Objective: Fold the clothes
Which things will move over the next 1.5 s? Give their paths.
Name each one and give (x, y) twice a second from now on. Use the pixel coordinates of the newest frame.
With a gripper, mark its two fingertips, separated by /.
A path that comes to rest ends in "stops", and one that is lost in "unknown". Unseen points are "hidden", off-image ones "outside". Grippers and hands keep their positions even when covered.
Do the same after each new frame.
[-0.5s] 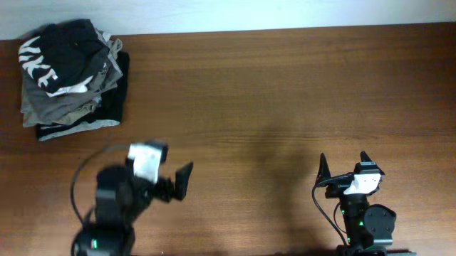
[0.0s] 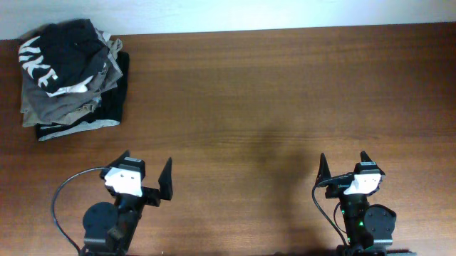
robot's left gripper: (129, 151)/(169, 159) (124, 155)/(164, 159) (120, 163)/(158, 164) (119, 163)/(157, 164)

